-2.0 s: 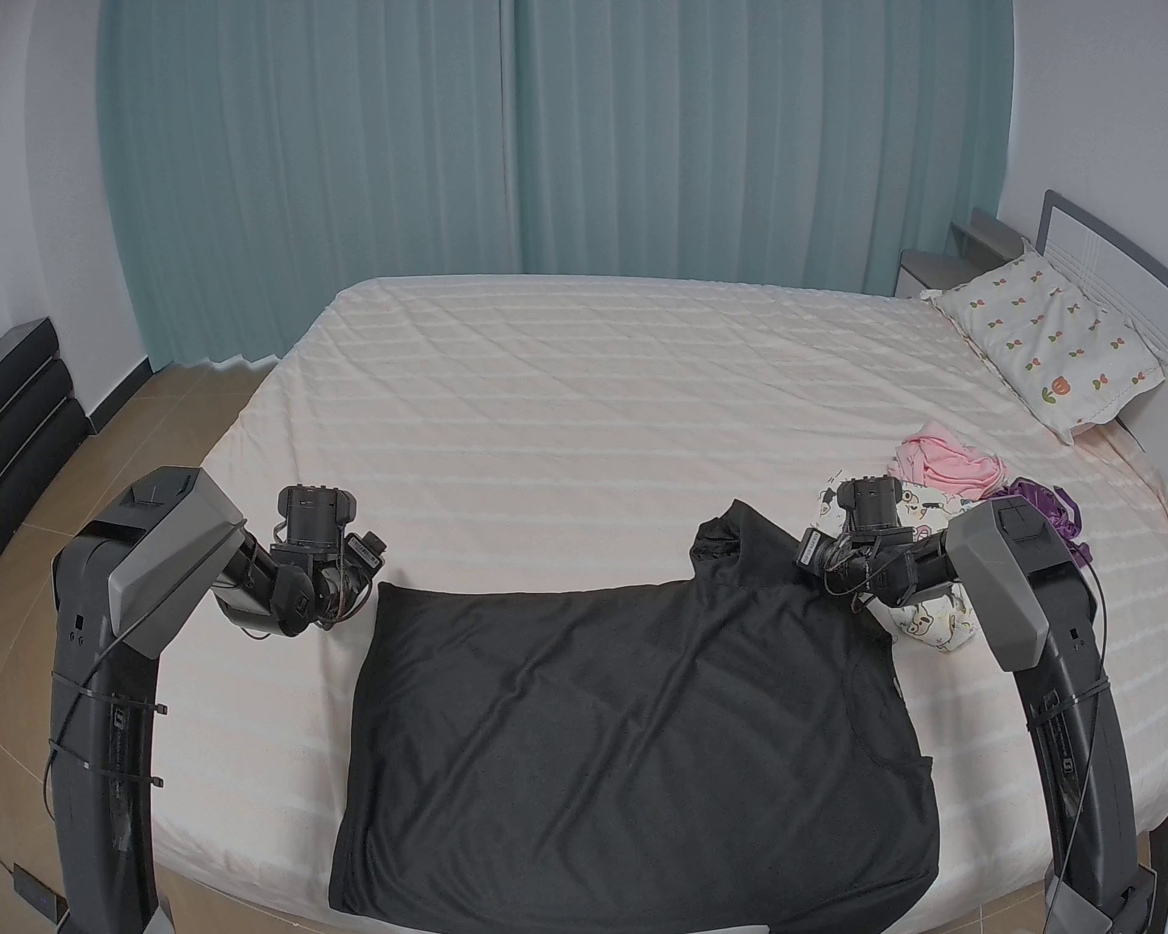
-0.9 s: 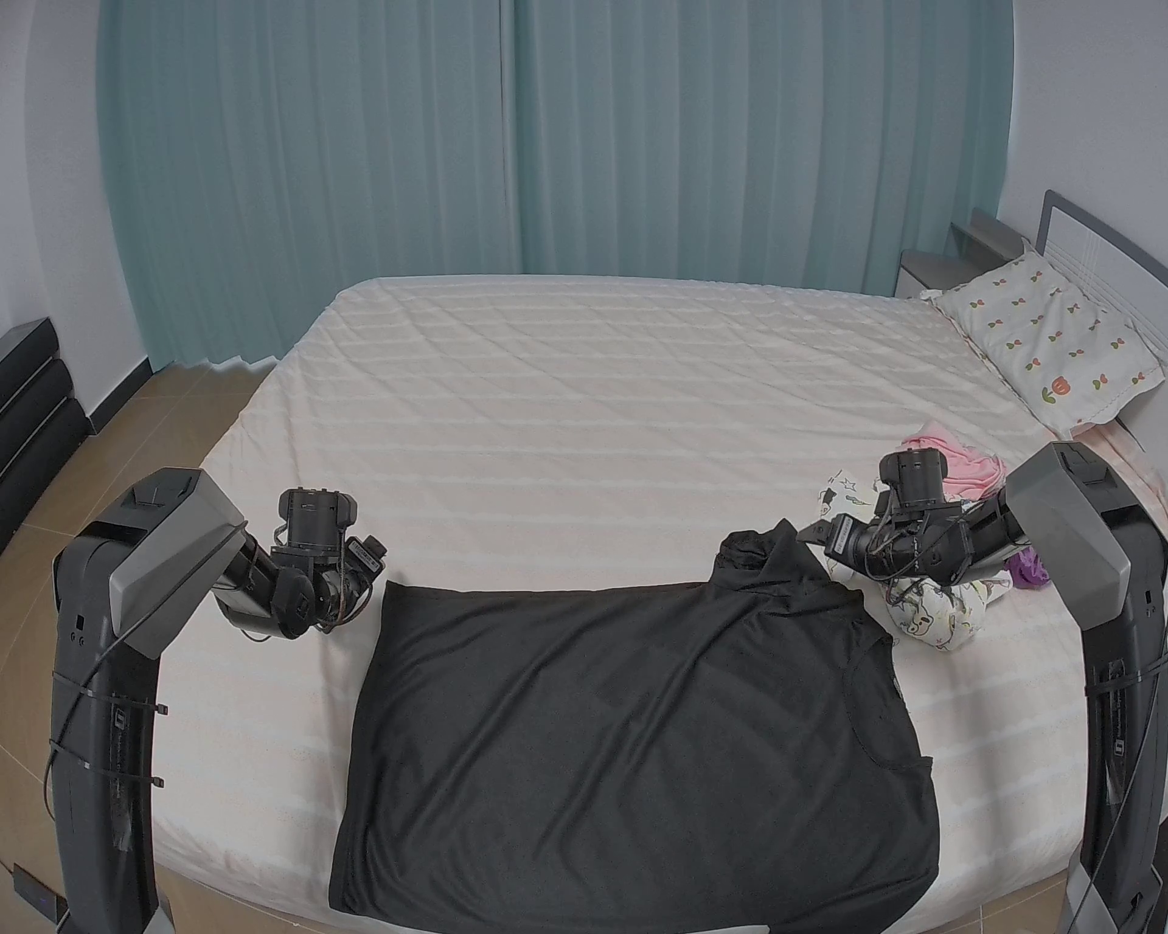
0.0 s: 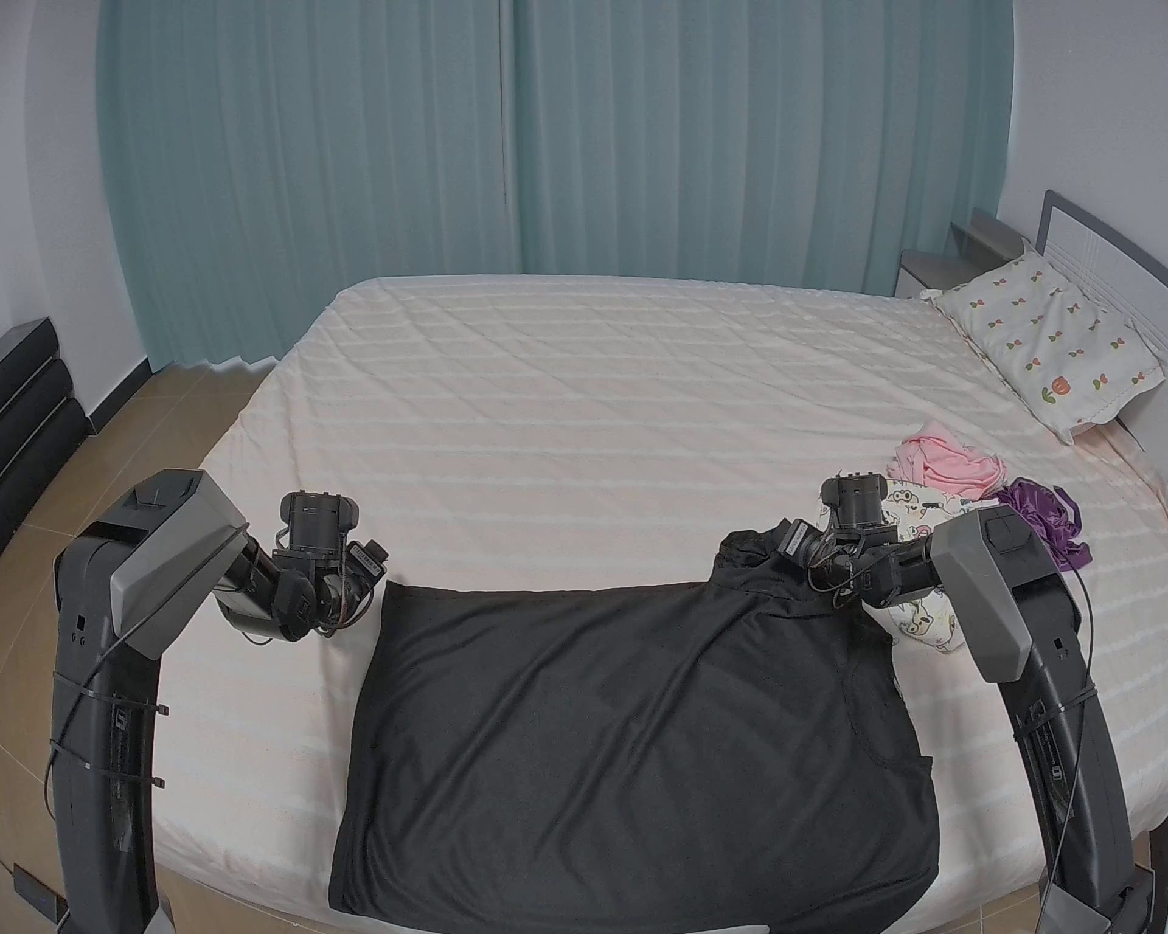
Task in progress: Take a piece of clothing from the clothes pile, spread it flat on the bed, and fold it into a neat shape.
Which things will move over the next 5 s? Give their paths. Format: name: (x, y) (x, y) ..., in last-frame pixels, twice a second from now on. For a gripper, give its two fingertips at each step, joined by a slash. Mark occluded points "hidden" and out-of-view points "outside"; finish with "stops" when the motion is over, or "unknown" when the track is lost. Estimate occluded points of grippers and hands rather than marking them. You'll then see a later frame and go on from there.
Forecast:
black T-shirt: (650, 764) (659, 753) (657, 757) (657, 757) (654, 748) (644, 729) (642, 735) (642, 737) (645, 718) (650, 672) (652, 655)
robot's left gripper: (338, 611)/(383, 558) (339, 611)/(384, 558) (367, 609)/(413, 556) (391, 605)/(442, 559) (404, 578)/(407, 575) (373, 544)/(376, 541) (354, 578)/(397, 531) (339, 579)/(383, 526) (319, 648)/(368, 591) (310, 775)/(363, 721) (335, 765)/(393, 718)
robot's right gripper: (785, 544)/(803, 556) (808, 490)/(811, 492) (793, 498)/(796, 500) (787, 497)/(790, 500) (788, 490)/(791, 492) (795, 469)/(798, 471) (764, 484)/(810, 516) (784, 503)/(835, 538) (813, 572)/(865, 613) (844, 671)/(891, 717) (841, 690)/(888, 736)

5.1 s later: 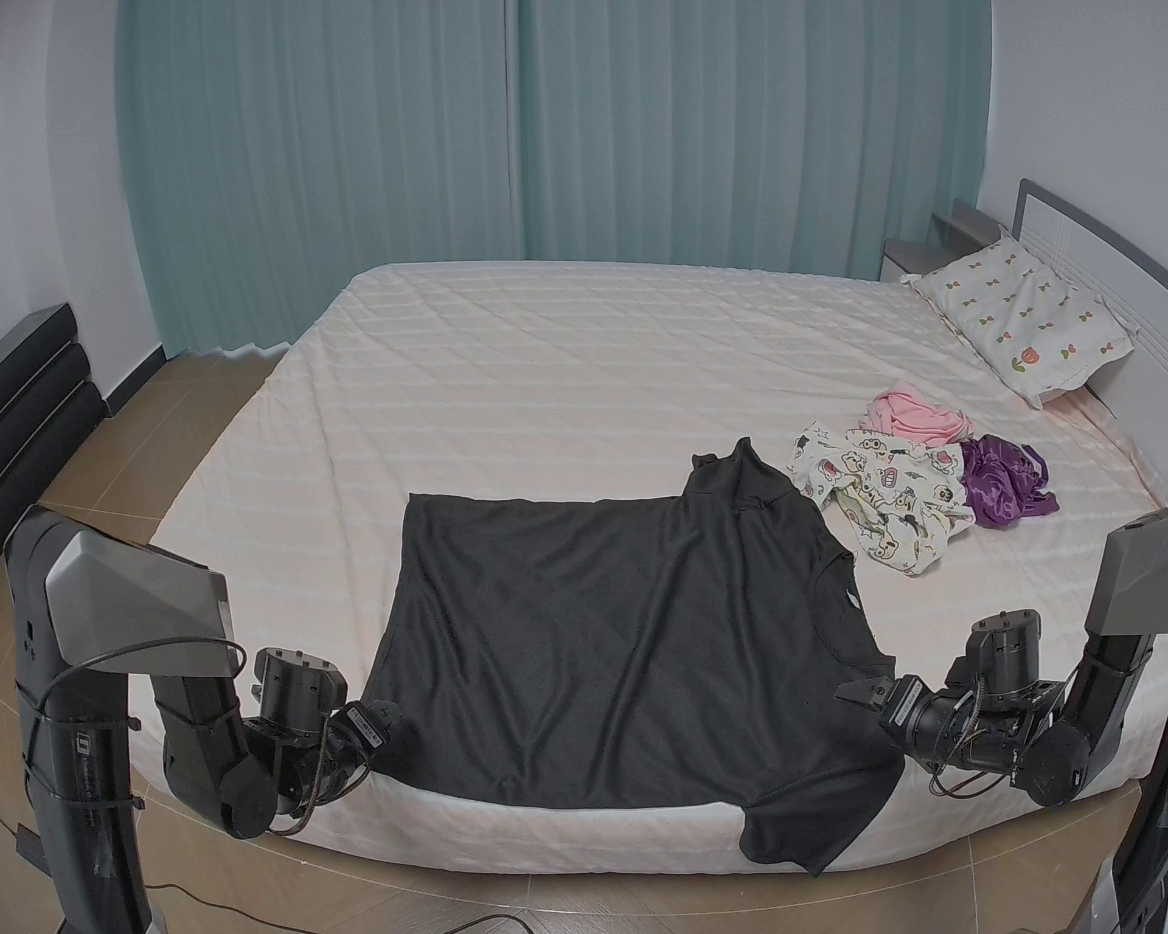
black T-shirt: (652, 653) (644, 655) (643, 655) (641, 655) (637, 651) (630, 640) (630, 640) (630, 640) (633, 645) (636, 651) (640, 658)
robot's left gripper: (337, 759)/(395, 711) (345, 765)/(349, 762) (336, 774)/(339, 771) (338, 775)/(342, 772) (340, 772)/(344, 770) (343, 771)/(347, 769) (343, 772)/(346, 769) (342, 773)/(346, 770) (342, 771)/(346, 769) (342, 772)/(346, 770) (334, 779)/(338, 776)
robot's right gripper: (841, 690)/(888, 736) (850, 711)/(904, 745) (863, 733)/(918, 750) (858, 705)/(896, 719) (863, 635)/(866, 637) (834, 610)/(880, 630) (841, 706)/(891, 728) (817, 795)/(880, 797) (810, 787)/(873, 785) (854, 795)/(857, 795) (898, 823)/(901, 823)

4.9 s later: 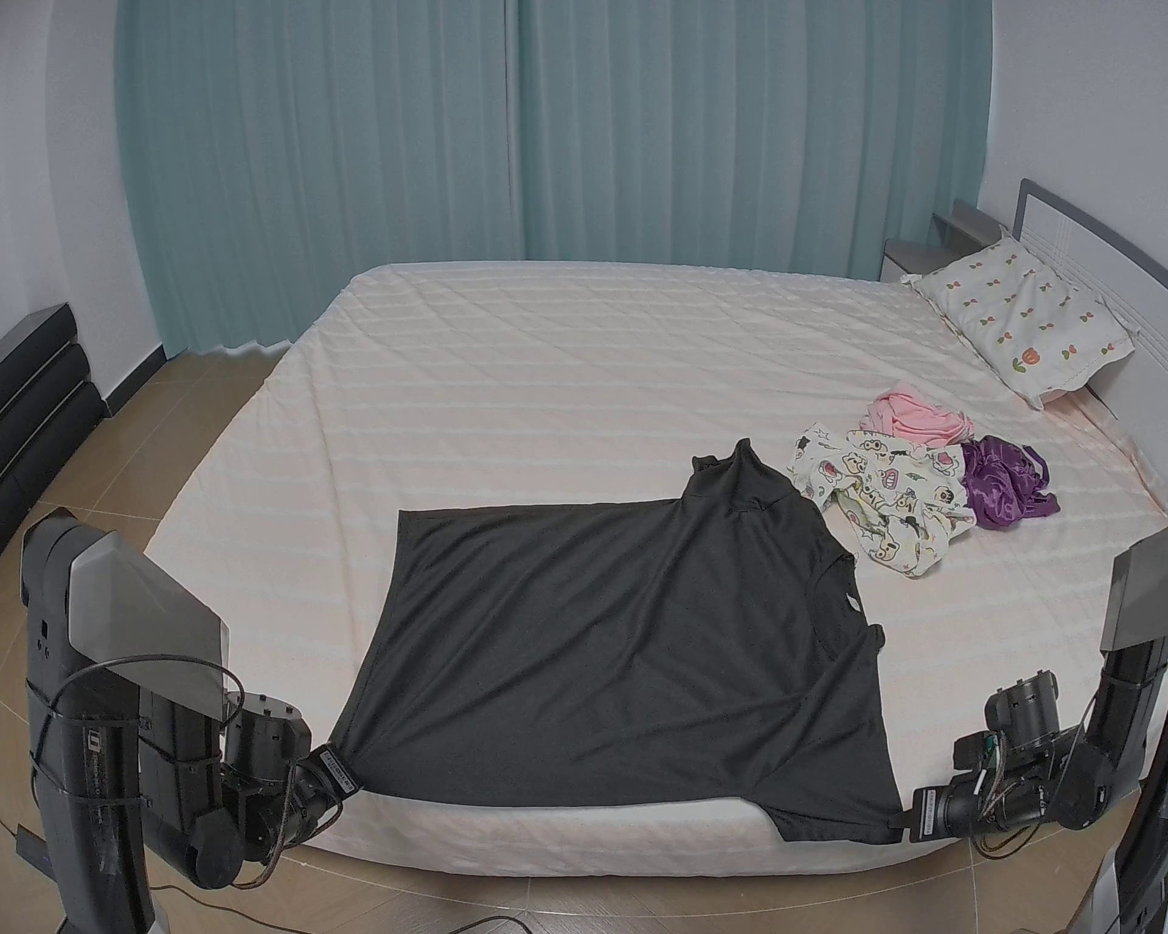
black T-shirt: (639, 655) (644, 671) (646, 684) (645, 688) (638, 676) (633, 669) (642, 648) (641, 635) stops
robot's left gripper: (333, 770)/(337, 768) (335, 804)/(340, 802) (340, 840)/(345, 839) (342, 845)/(347, 844) (349, 792)/(354, 790) (349, 795)/(354, 793) (344, 704)/(348, 700) (351, 675)/(355, 672) (356, 668)/(360, 665) (369, 655)/(372, 651) (351, 670)/(389, 629)
robot's right gripper: (891, 818)/(895, 818) (922, 843)/(926, 842) (947, 846)/(951, 845) (946, 829)/(950, 829) (940, 735)/(943, 735) (928, 702)/(931, 703) (907, 647)/(910, 648) (894, 582)/(897, 583) (883, 577)/(886, 579) (868, 571)/(871, 572) (838, 573)/(876, 597)

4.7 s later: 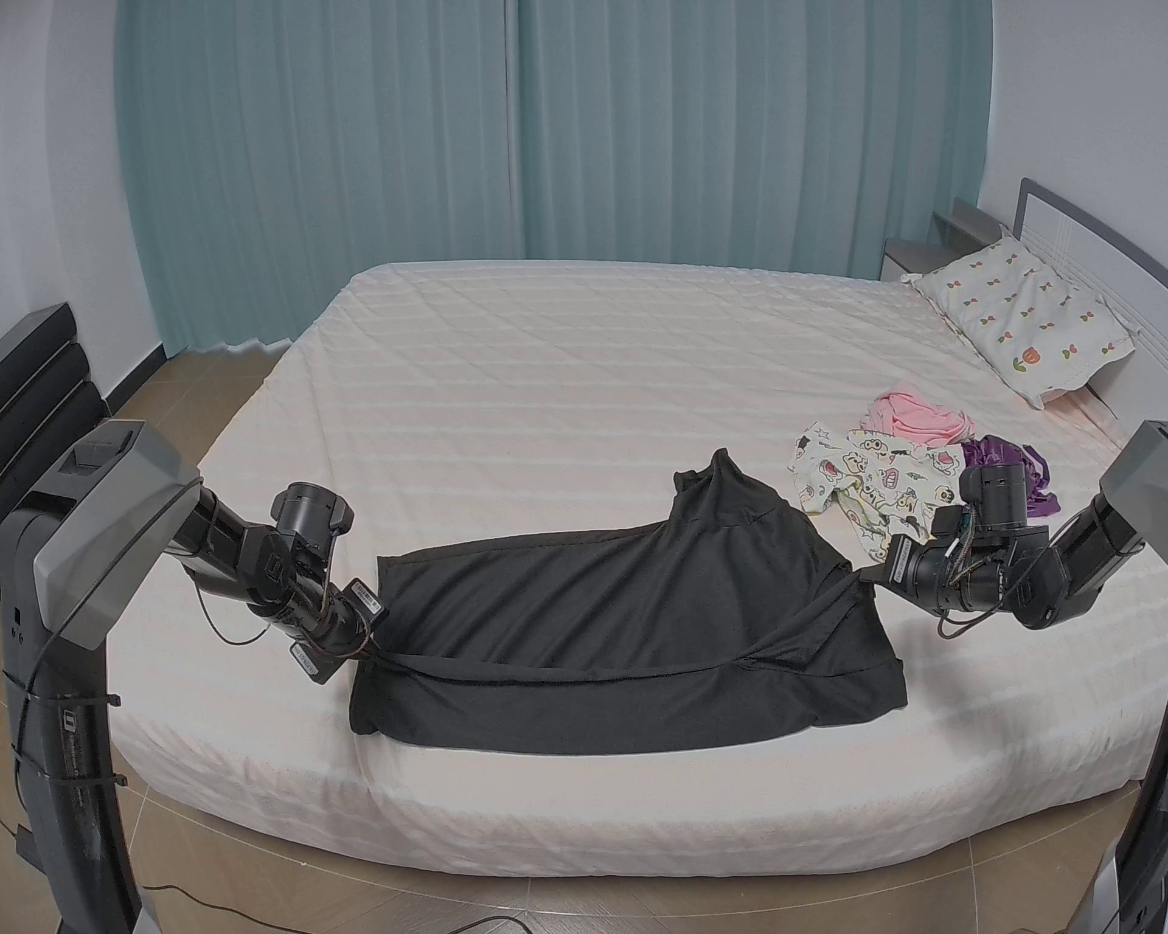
robot's left gripper: (372, 654)/(375, 651) (335, 679)/(387, 621) (320, 705)/(365, 639) (317, 727)/(361, 659) (317, 727)/(360, 659) (320, 729)/(363, 661) (320, 731)/(363, 662) (320, 732)/(363, 663) (319, 732)/(363, 663) (319, 705)/(360, 634) (346, 689)/(385, 615)
robot's right gripper: (864, 573)/(867, 575) (831, 571)/(880, 612) (820, 594)/(867, 645) (782, 615)/(832, 665) (786, 621)/(824, 658) (814, 640)/(817, 643) (822, 649)/(825, 652) (832, 680)/(838, 683) (817, 674)/(885, 705) (817, 629)/(874, 662) (826, 624)/(874, 662)

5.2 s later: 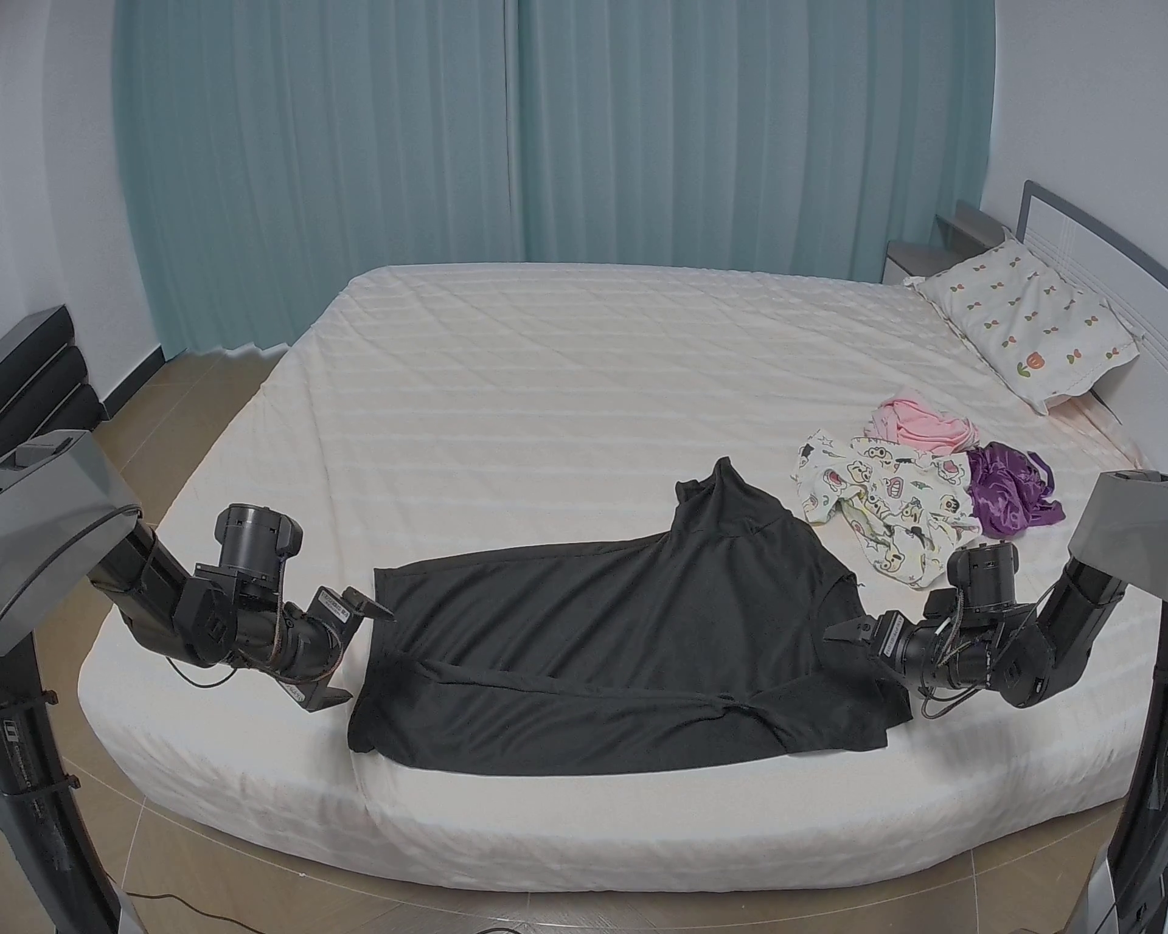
black T-shirt: (642, 649) (644, 671) (646, 688) (648, 711) stops
robot's left gripper: (351, 693)/(391, 619) (355, 700)/(404, 635) (358, 713)/(409, 650) (359, 736)/(421, 686) (381, 738)/(390, 733) (357, 739)/(361, 736) stops
robot's right gripper: (828, 633)/(876, 671) (830, 640)/(878, 678) (827, 646)/(876, 682) (826, 649)/(875, 685) (820, 655)/(872, 687) (817, 657)/(870, 681) (815, 681)/(871, 691) (836, 721)/(890, 718) (862, 724)/(865, 724) (871, 685)/(874, 686) (869, 676)/(872, 677)

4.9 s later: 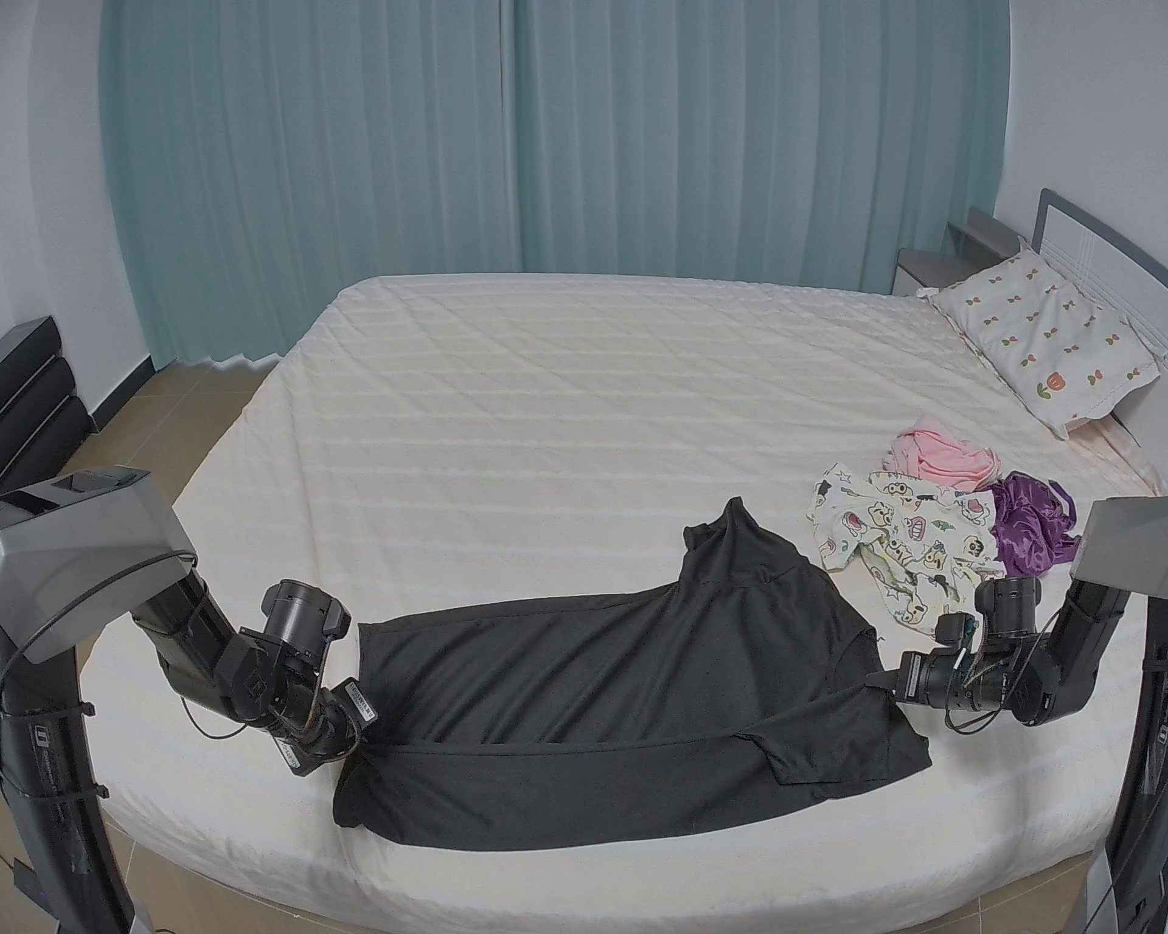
black T-shirt: (646, 706) (646, 706) (646, 705) (646, 694) (644, 675) stops
robot's left gripper: (357, 744)/(361, 741) (340, 750)/(381, 722) (325, 768)/(386, 719) (313, 786)/(374, 739) (328, 781)/(393, 738) (352, 776)/(361, 771) (347, 791)/(353, 788) (314, 761)/(378, 714) (342, 725)/(405, 679) (367, 715)/(370, 713) (358, 716)/(361, 713)
robot's right gripper: (870, 677)/(873, 678) (850, 671)/(887, 680) (853, 659)/(896, 681) (853, 673)/(896, 695) (850, 676)/(893, 697) (849, 677)/(892, 698) (849, 678)/(892, 700) (849, 677)/(892, 698) (847, 677)/(890, 698) (836, 671)/(881, 691) (824, 653)/(871, 671)

